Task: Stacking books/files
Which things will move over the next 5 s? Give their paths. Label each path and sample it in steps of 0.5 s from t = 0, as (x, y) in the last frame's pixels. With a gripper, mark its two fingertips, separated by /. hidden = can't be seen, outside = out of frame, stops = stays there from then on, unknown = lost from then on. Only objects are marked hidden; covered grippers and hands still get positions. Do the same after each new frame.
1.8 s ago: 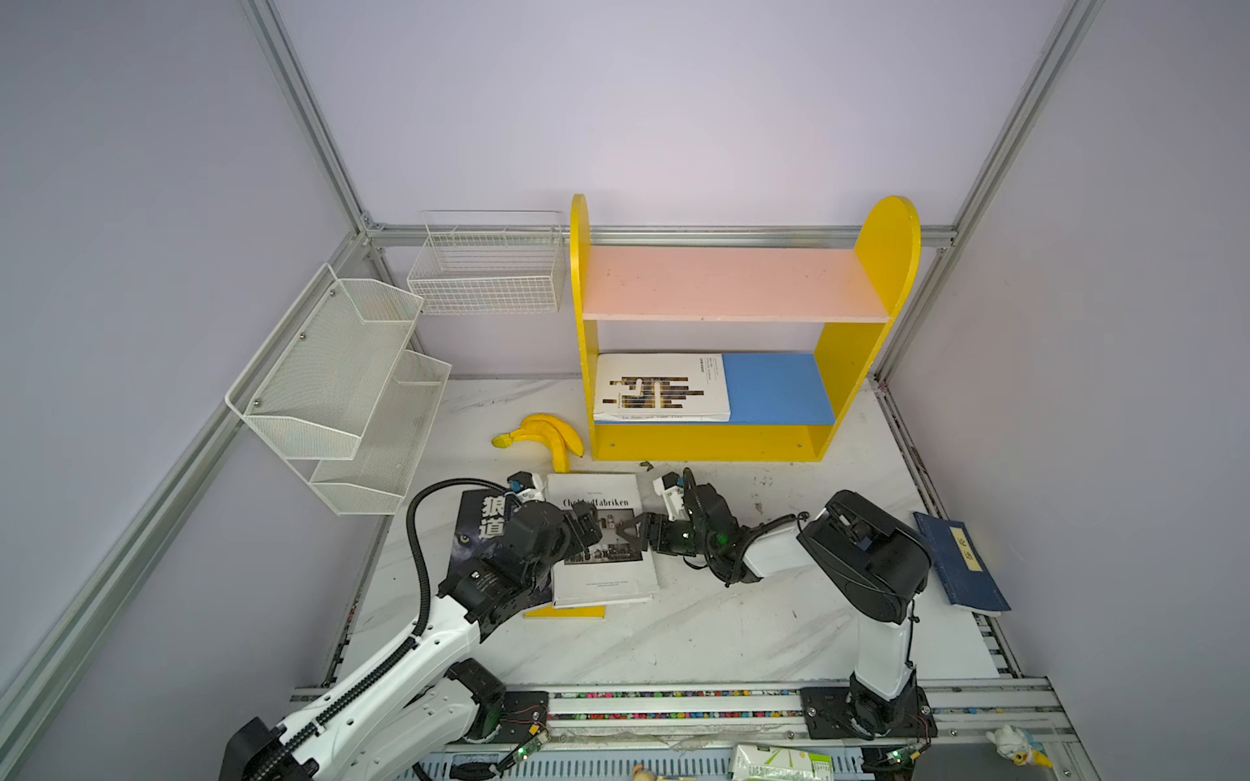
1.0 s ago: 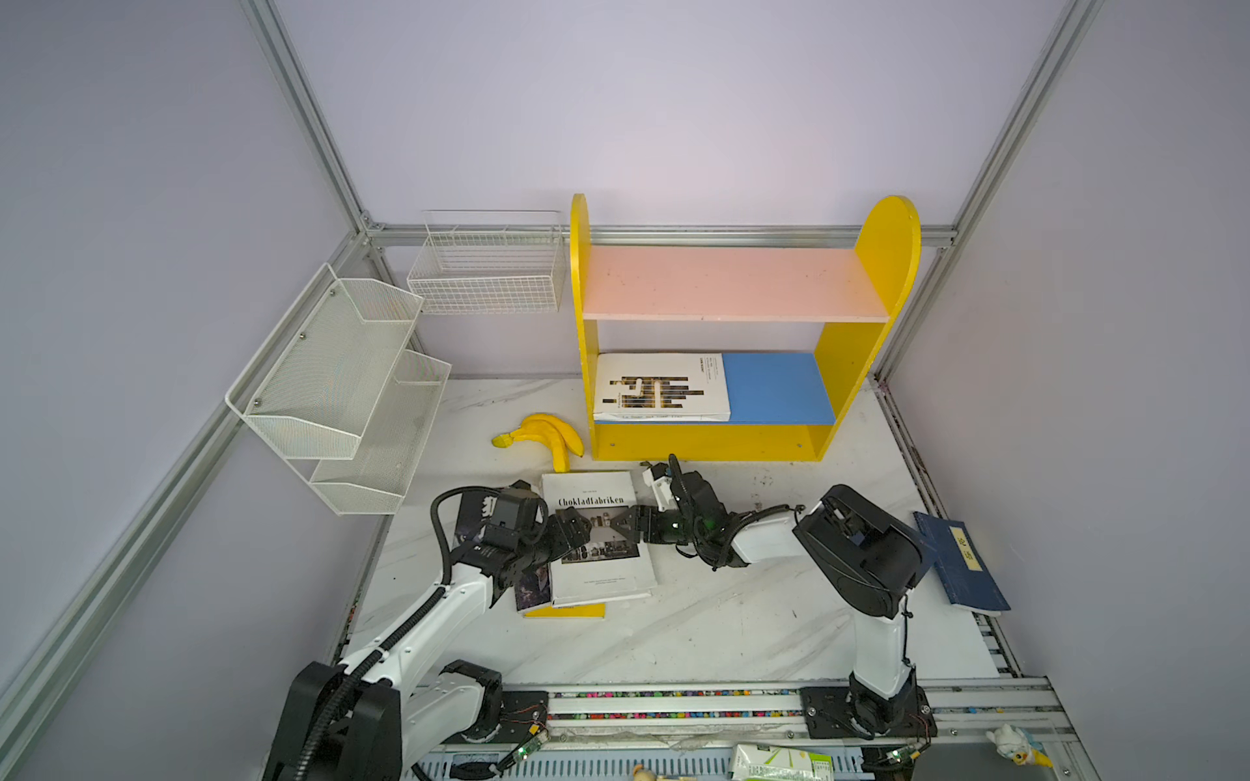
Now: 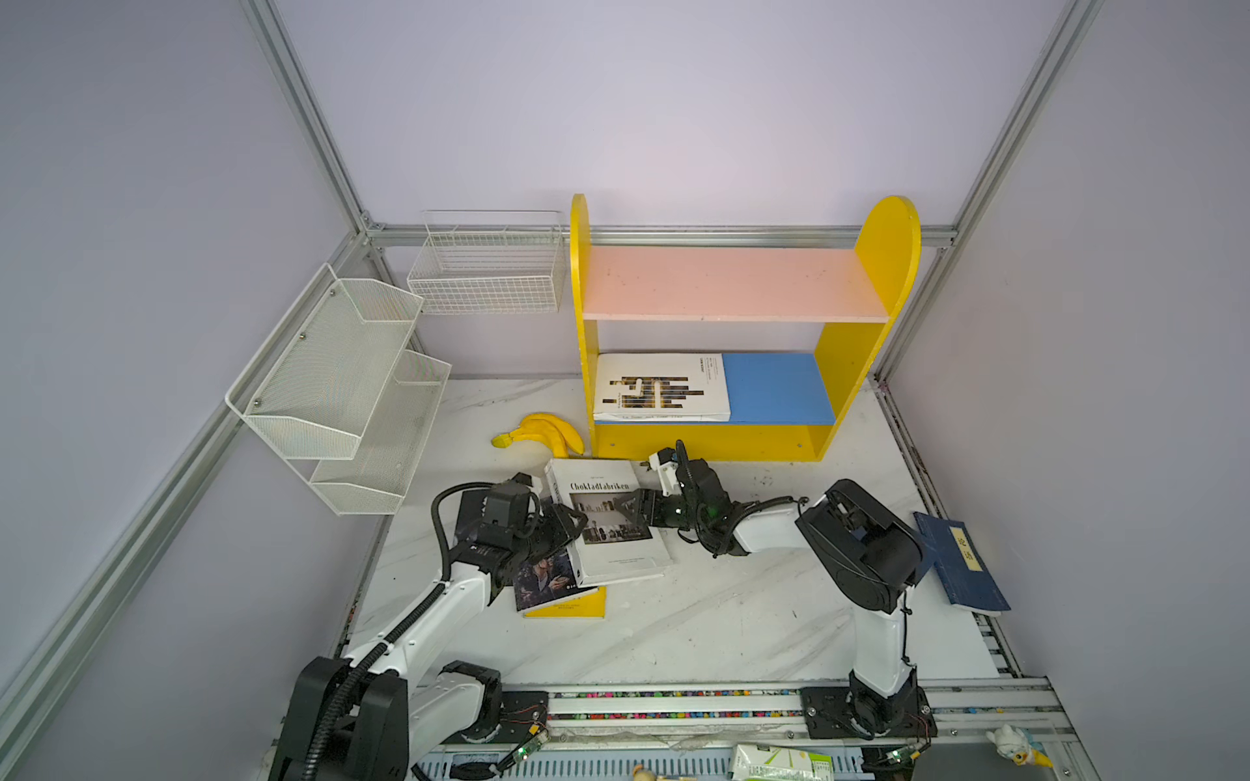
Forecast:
white book with photo cover: (607, 521) (638, 479) (669, 436) (695, 400) (701, 388) (706, 383) (712, 384) (717, 385) (715, 385) (698, 371) (678, 372)
robot's left gripper: (574, 530)/(588, 520) (585, 508)/(593, 499) (621, 470)/(629, 463) (652, 408)/(660, 400) (658, 397)/(667, 389) (683, 404)/(691, 395) (684, 402)/(692, 393) (687, 402)/(694, 392) (686, 405)/(696, 388) (630, 399)/(649, 371) (554, 428)/(579, 398)
robot's right gripper: (615, 507)/(637, 509) (633, 483)/(654, 487) (722, 428)/(737, 440) (762, 426)/(769, 439) (759, 440)/(761, 459) (760, 427)/(756, 447) (758, 423)/(754, 445) (737, 422)/(735, 439) (738, 417)/(735, 427) (731, 393)/(731, 403) (708, 387)/(711, 397)

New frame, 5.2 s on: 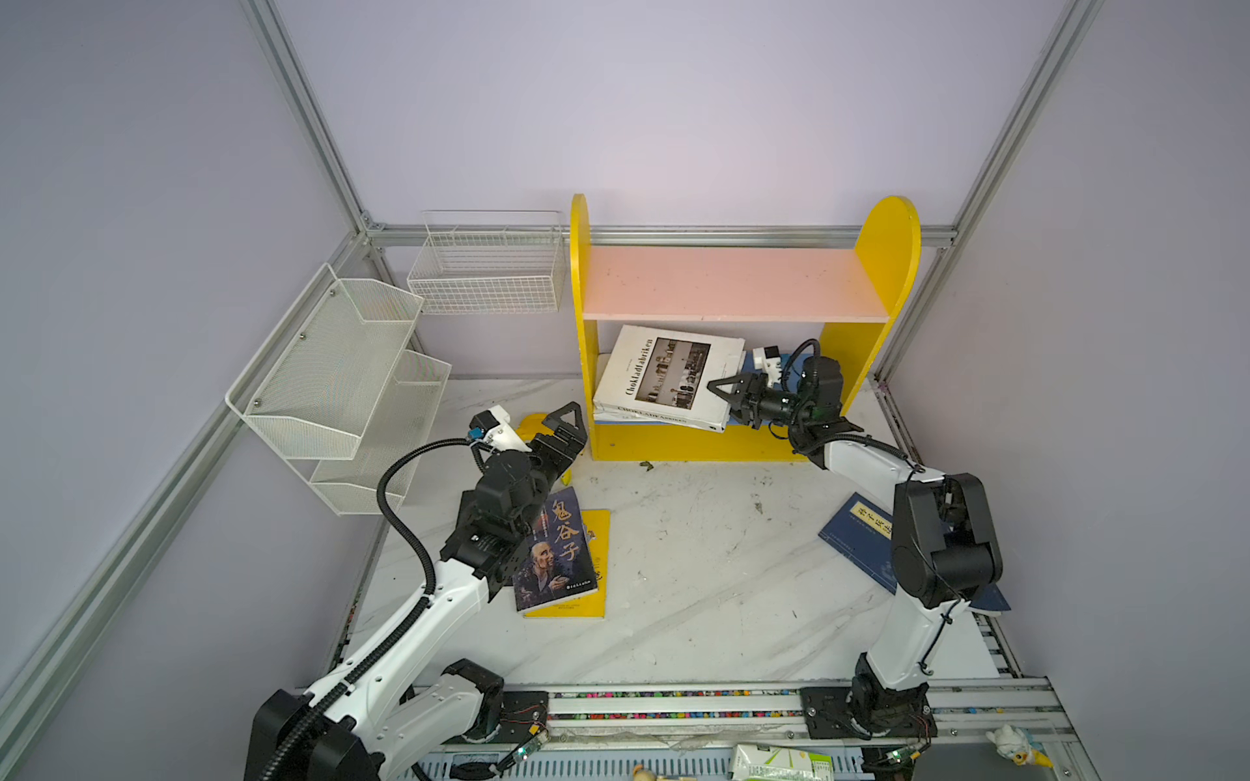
robot's left gripper: (552, 435)/(577, 406) (591, 442)/(616, 418) (608, 439)/(629, 415) (621, 416)/(629, 397) (623, 403)/(627, 393) (618, 382)/(622, 372) (619, 382)/(623, 372) (618, 384)/(623, 374) stops
robot's right gripper: (708, 386)/(710, 396) (712, 387)/(713, 398) (713, 394)/(712, 405) (714, 389)/(713, 400) (712, 387)/(711, 401) (718, 358)/(722, 381) (725, 367)/(738, 388) (713, 370)/(728, 385) (708, 372)/(722, 383) stops

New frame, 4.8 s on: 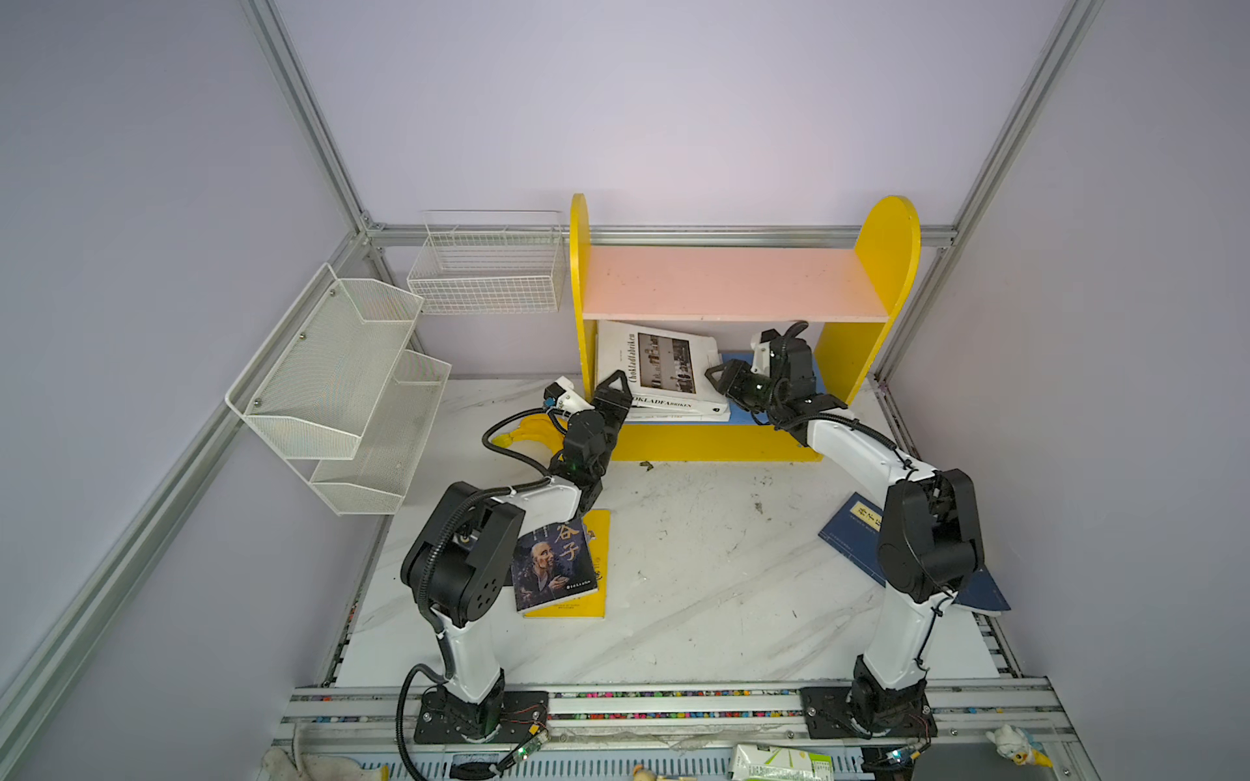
robot's left gripper: (617, 385)/(623, 372) (609, 402)/(623, 373) (593, 402)/(612, 367) (567, 412)/(591, 380) (560, 407)/(589, 378) (550, 408)/(582, 381) (514, 484)/(554, 458) (498, 568)/(538, 536) (511, 581)/(548, 551) (531, 556)/(561, 532) (502, 585)/(539, 553)
robot's right gripper: (705, 372)/(719, 382) (705, 369)/(717, 378) (705, 362)/(716, 371) (703, 360)/(715, 369) (697, 358)/(715, 372) (705, 347)/(736, 363) (674, 398)/(710, 403) (585, 532)/(618, 525) (571, 542)/(591, 538) (569, 540)/(582, 537) (563, 543)/(576, 540)

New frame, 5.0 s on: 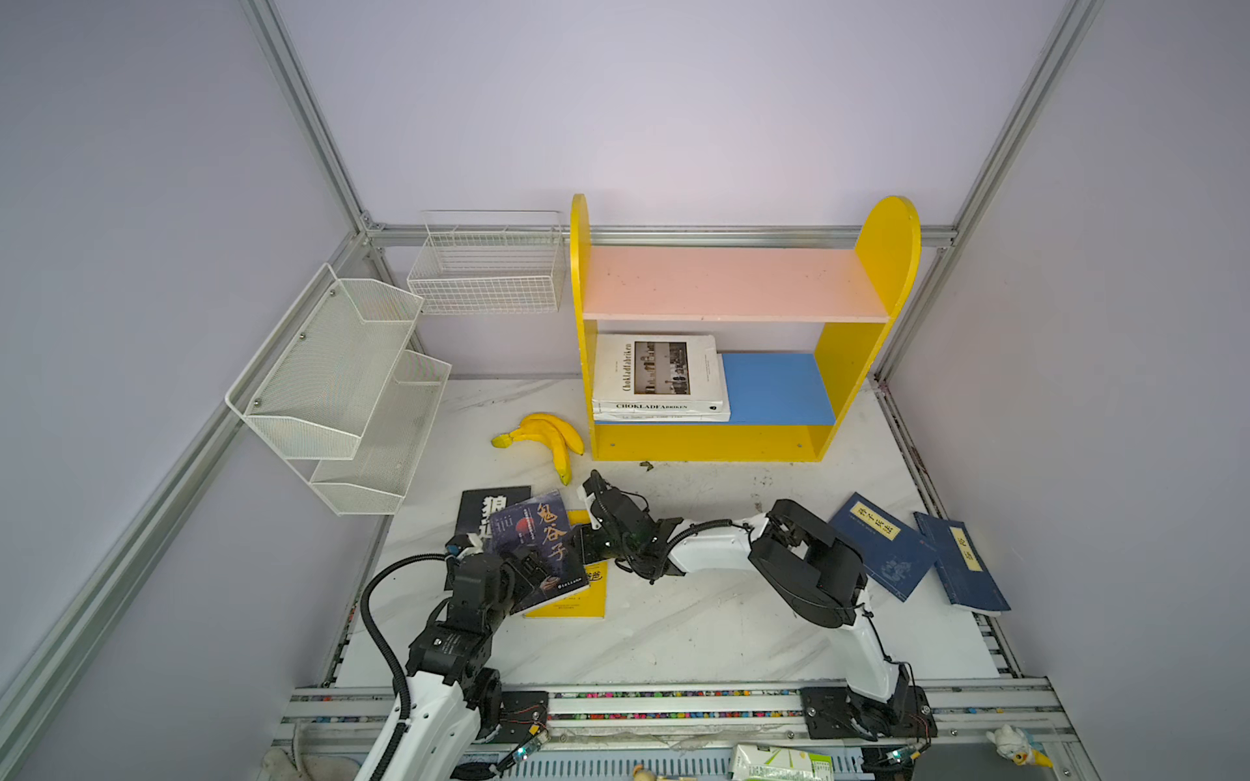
dark purple book with portrait: (537, 553) (533, 552) (530, 551) (527, 548) (527, 543) (529, 539) (534, 536) (547, 527) (595, 484) (651, 438) (670, 392)
robot's left gripper: (502, 585)/(539, 553) (505, 585)/(540, 552) (509, 580)/(542, 547) (510, 597)/(542, 561) (517, 578)/(537, 555) (528, 560)/(539, 546) (533, 562)/(536, 558) (541, 555)/(544, 550) (578, 517)/(581, 514) (632, 470)/(635, 468) (659, 418)/(662, 415)
robot's right gripper: (563, 543)/(576, 540) (562, 539)/(571, 537) (557, 536)/(566, 534) (557, 535)/(564, 533) (557, 533)/(564, 530) (556, 531)/(563, 529) (558, 526)/(569, 523) (612, 460)/(638, 462) (707, 426)/(730, 435) (745, 418)/(765, 431) (739, 451)/(744, 466)

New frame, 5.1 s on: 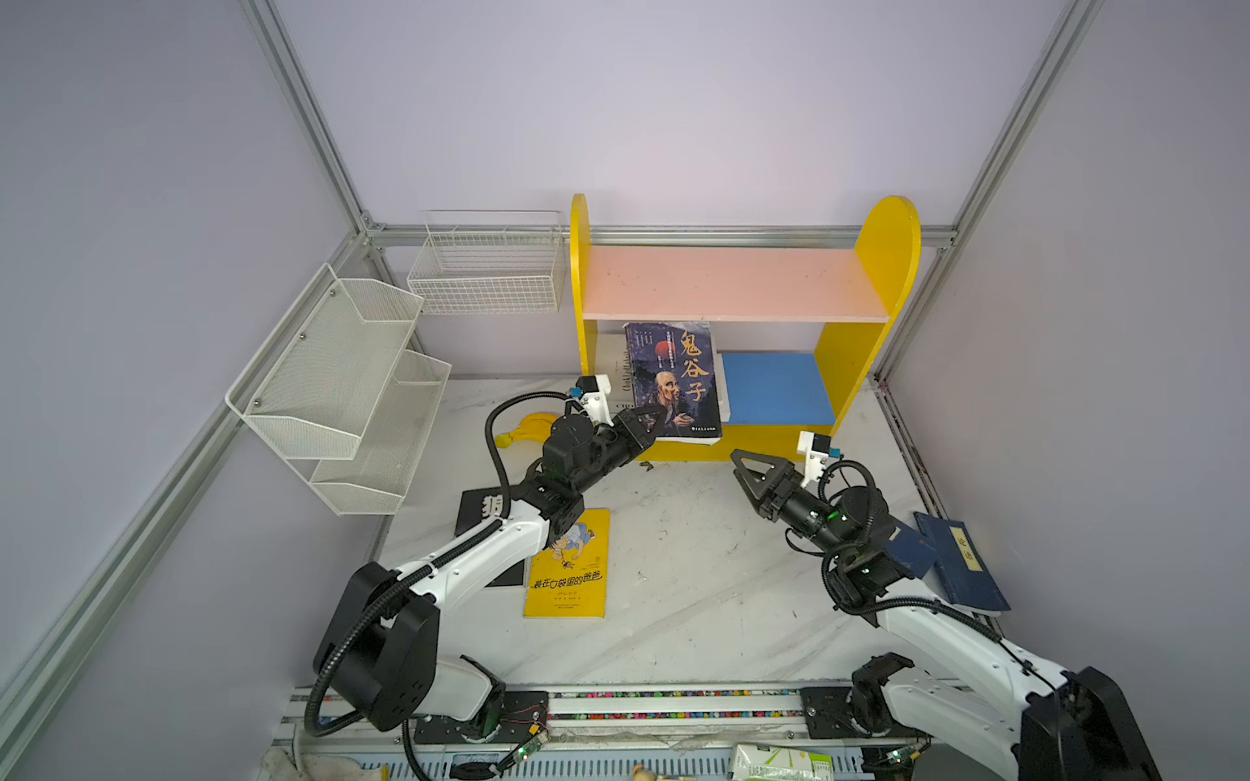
dark purple book with portrait: (674, 383) (686, 375) (690, 373) (692, 371) (686, 378) (676, 379) (668, 374) (656, 367) stops
robot's left gripper: (662, 412)/(666, 410) (680, 405)/(683, 402) (686, 402)/(689, 399) (688, 401)/(690, 398) (663, 400)/(676, 382) (663, 394)/(666, 390) (659, 387)/(659, 383) (650, 376)/(650, 373) (649, 379)/(650, 376) (646, 384)/(647, 379) (606, 405)/(616, 384)
robot's right gripper: (735, 452)/(736, 469) (699, 425)/(698, 441) (703, 414)/(701, 423) (709, 406)/(708, 410) (710, 407)/(710, 410) (716, 410)/(716, 414) (720, 410)/(718, 422) (709, 400)/(704, 416) (703, 386)/(698, 398) (693, 385)/(693, 390) (694, 374)/(695, 378)

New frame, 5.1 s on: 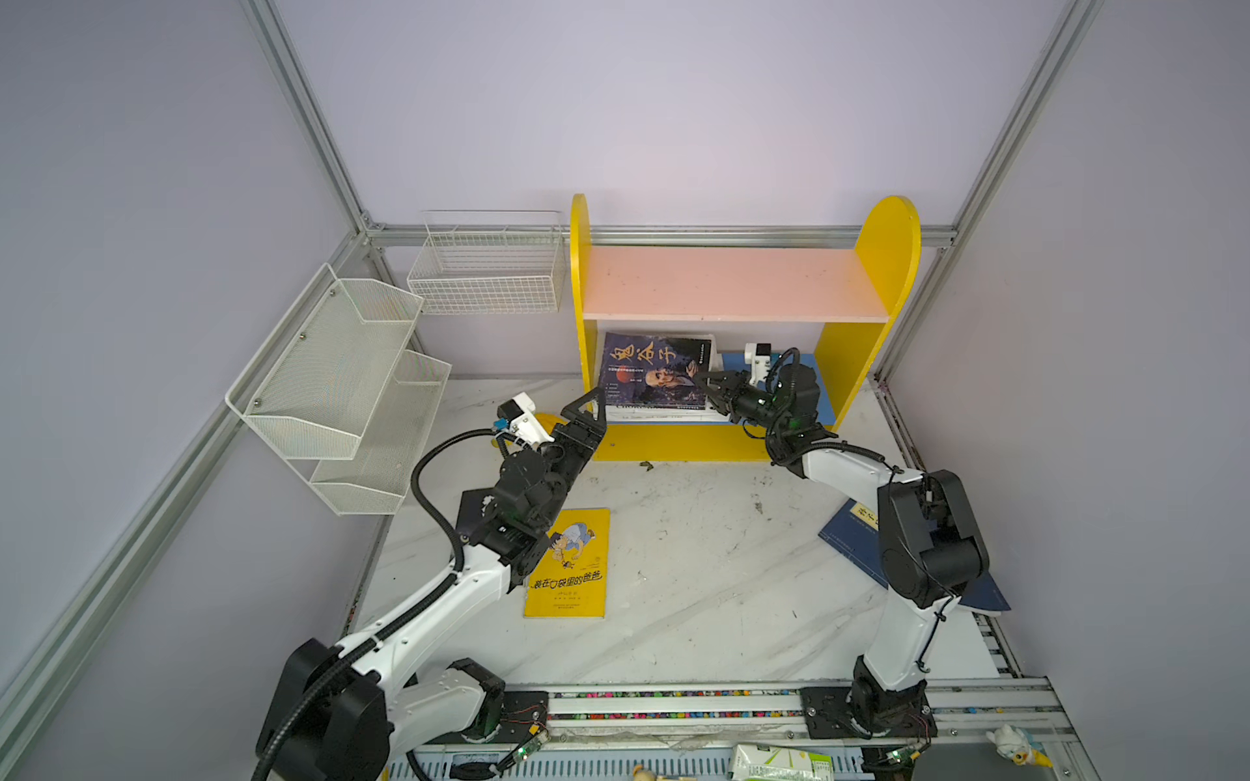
robot's left gripper: (590, 412)/(603, 391) (546, 442)/(564, 419) (549, 450)/(568, 427) (550, 453)/(569, 430) (550, 454)/(569, 430) (550, 457)/(570, 433) (550, 462)/(569, 437) (550, 463)/(569, 438) (549, 465)/(569, 439) (516, 486)/(548, 454) (502, 532)/(542, 502)
robot's right gripper: (694, 376)/(695, 380) (688, 369)/(689, 373) (698, 359)/(699, 363) (695, 357)/(696, 362) (686, 361)/(687, 365) (684, 360)/(688, 368) (675, 359)/(686, 371) (677, 354)/(698, 369) (676, 358)/(699, 370) (688, 360)/(717, 371) (668, 415)/(700, 417)

